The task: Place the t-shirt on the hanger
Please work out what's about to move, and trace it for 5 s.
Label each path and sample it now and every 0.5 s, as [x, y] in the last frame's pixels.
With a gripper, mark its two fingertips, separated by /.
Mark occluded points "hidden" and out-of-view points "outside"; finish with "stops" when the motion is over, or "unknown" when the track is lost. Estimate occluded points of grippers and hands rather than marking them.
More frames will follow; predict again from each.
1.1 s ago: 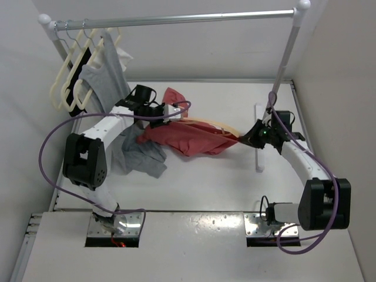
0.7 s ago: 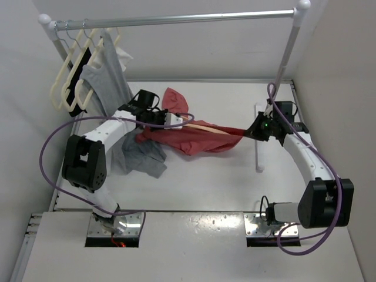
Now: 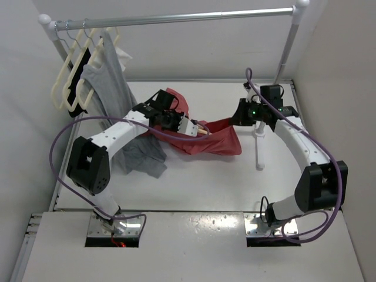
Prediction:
red t-shirt: [194, 132] [192, 135] [194, 135] [195, 135] [206, 131] [217, 127] [222, 129] [236, 111] [243, 95] [238, 77] [238, 77]
tan hanger with tan hook: [199, 130] [205, 126] [211, 122] [214, 119] [224, 109] [231, 100] [235, 99] [255, 68] [271, 45] [265, 29] [263, 25]
robot's left gripper: [179, 123]/[179, 126] [187, 116]/[186, 118] [194, 114]/[194, 116] [193, 109]/[193, 112] [180, 84]/[182, 99] [176, 82]/[180, 102] [178, 94]/[178, 94] [175, 83]/[181, 101] [176, 99]/[182, 116] stops
robot's right gripper: [229, 122]/[229, 122] [220, 132]/[231, 130] [218, 126]/[228, 119] [211, 131]/[212, 131] [225, 122]/[226, 121] [232, 110]/[234, 109] [238, 114]/[239, 112] [257, 88]/[260, 86] [271, 60]/[274, 59] [262, 45]/[265, 45] [257, 45]/[260, 45]

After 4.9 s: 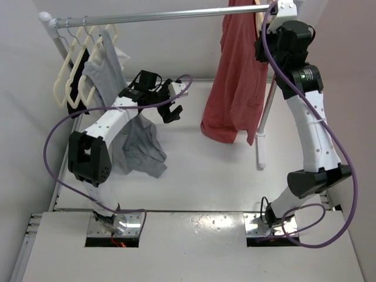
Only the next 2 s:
red t-shirt: [236, 74] [245, 86] [251, 94] [251, 92] [251, 90]
tan hanger with tan hook: [263, 22] [265, 36] [268, 42] stops
robot's left gripper: [174, 100]/[180, 118] [174, 103]/[180, 120] [176, 106]/[181, 123] [169, 124]/[175, 141] [149, 143]/[160, 157]
robot's right gripper: [258, 43]/[261, 43] [253, 70]/[277, 67] [281, 83]/[313, 82] [289, 132]/[311, 147] [271, 162]/[282, 182]

